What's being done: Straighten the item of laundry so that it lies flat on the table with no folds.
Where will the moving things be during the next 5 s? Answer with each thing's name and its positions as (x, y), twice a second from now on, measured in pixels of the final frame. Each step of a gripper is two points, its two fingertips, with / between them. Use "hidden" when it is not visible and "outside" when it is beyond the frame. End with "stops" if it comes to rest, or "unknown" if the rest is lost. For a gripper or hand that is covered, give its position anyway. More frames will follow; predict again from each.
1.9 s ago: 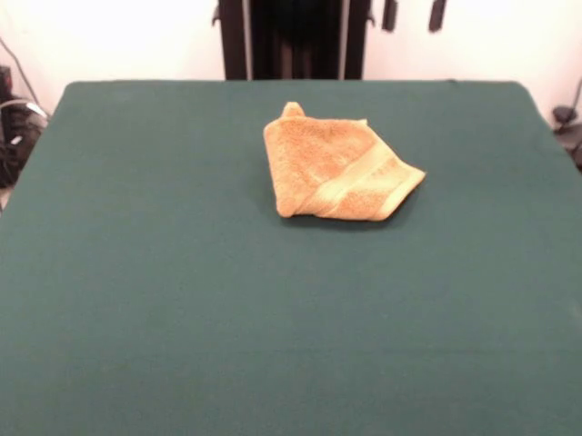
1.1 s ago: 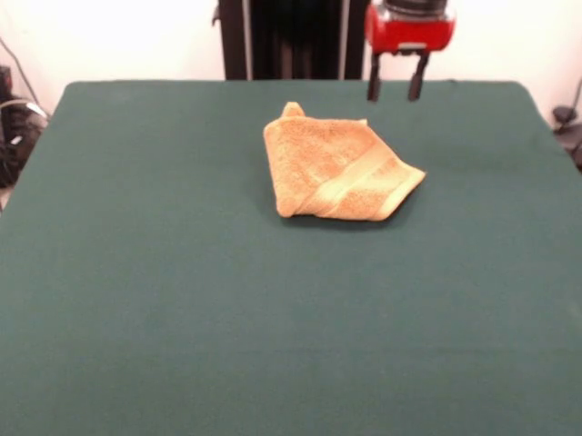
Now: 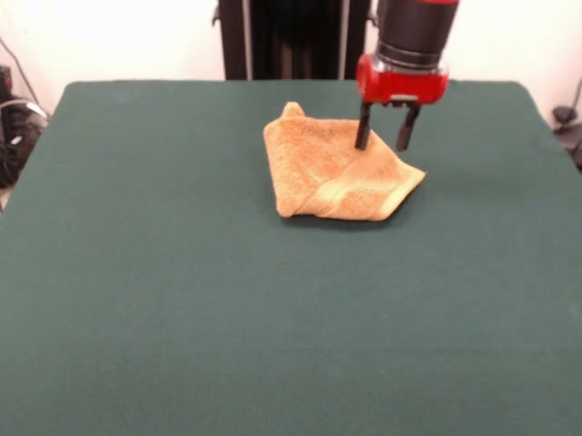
gripper: (400, 148)/(370, 147) (393, 179)/(362, 177) (376, 190)/(346, 189) (406, 180)/(377, 179) (447, 161)/(417, 161) (386, 184)/(357, 183) (388, 190)/(360, 188) (397, 183)/(368, 179) (397, 174)/(367, 170) (388, 179)/(358, 174) (392, 168)/(362, 164)

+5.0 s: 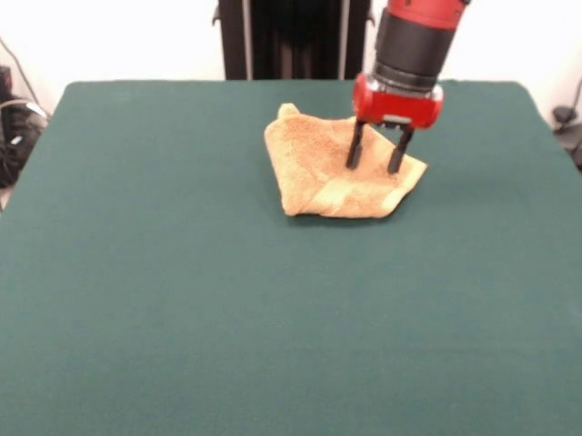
orange towel: (336, 166) (336, 166) (336, 166) (336, 166) (336, 166) (335, 166) (335, 166) (332, 164) (330, 157) stops
gripper: (390, 171)/(361, 167) (404, 126)/(373, 122) (404, 125)/(374, 121) (419, 127)/(392, 124) (419, 122)/(392, 120) (388, 138)/(362, 134) (389, 138)/(362, 135) (390, 137)/(362, 134) (391, 125)/(361, 122) (404, 117)/(371, 114) (407, 130)/(372, 127)

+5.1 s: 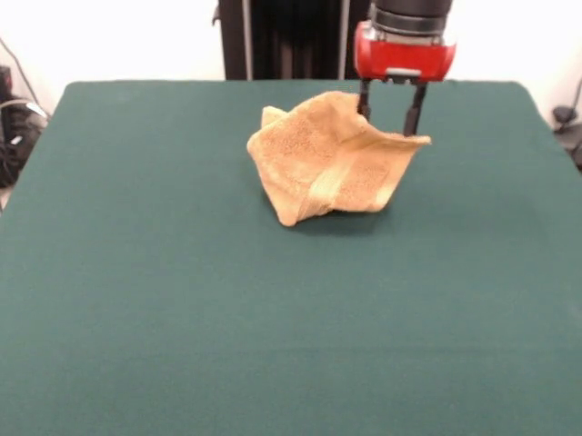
orange towel: (328, 158) (333, 159) (349, 163) (346, 169) stops
gripper: (407, 133)/(372, 130) (391, 139)/(353, 135) (328, 149)/(285, 142) (236, 183)/(191, 173) (273, 160)/(229, 152) (344, 117)/(302, 111) (358, 113)/(321, 108) (370, 110)/(337, 107) (370, 100)/(339, 98) (374, 97)/(344, 95) (373, 121)/(345, 120)

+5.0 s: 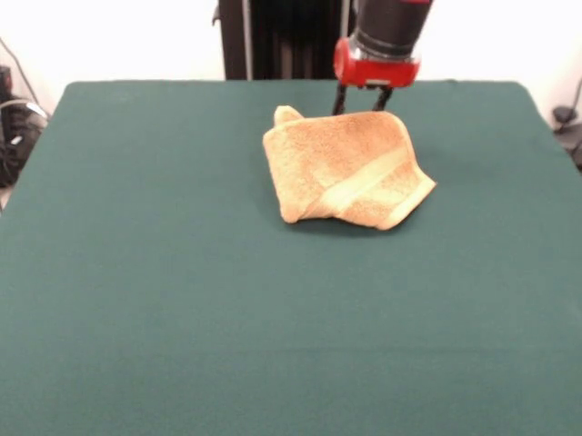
orange towel: (346, 169) (346, 169) (346, 169) (336, 177) (330, 198) (337, 221) (348, 223) (341, 218) stops
gripper: (373, 121)/(345, 120) (365, 133)/(340, 133) (362, 136)/(334, 134) (350, 145)/(319, 141) (348, 174)/(316, 170) (362, 200)/(327, 197) (398, 173)/(357, 169) (334, 175)/(284, 170) (329, 242)/(283, 234) (424, 195)/(384, 187) (433, 135)/(392, 123)

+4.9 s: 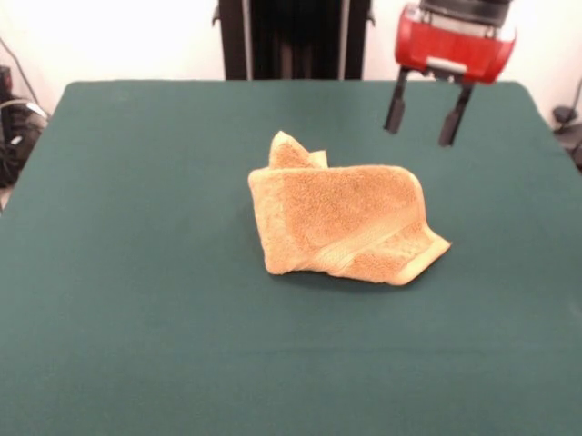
orange towel: (341, 218) (341, 218) (341, 218) (341, 218) (341, 218) (341, 218) (341, 218) (339, 219) (339, 215) (345, 200) (349, 177)
gripper: (441, 143)/(401, 133) (401, 143)/(361, 130) (367, 150)/(332, 136) (373, 158)/(339, 143) (385, 171)/(354, 156) (374, 181)/(344, 165) (366, 189)/(338, 173) (356, 196)/(336, 183) (352, 193)/(352, 193) (356, 174)/(356, 174) (381, 113)/(381, 113)

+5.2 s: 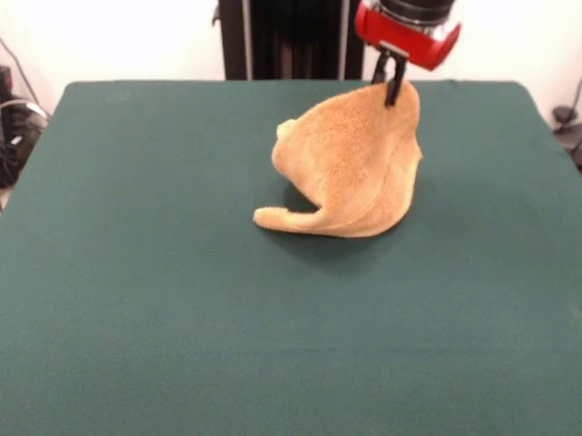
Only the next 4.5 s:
orange towel: (350, 165) (329, 144) (324, 121) (312, 107) (278, 93) (240, 90) (226, 122) (227, 173) (230, 202) (231, 213)
gripper: (382, 100)/(382, 99) (369, 63)/(368, 63) (352, 25)/(352, 25) outside outside outside (216, 5)/(216, 5) (218, 72)/(218, 72) (211, 124)/(211, 124) (236, 144)/(207, 131)

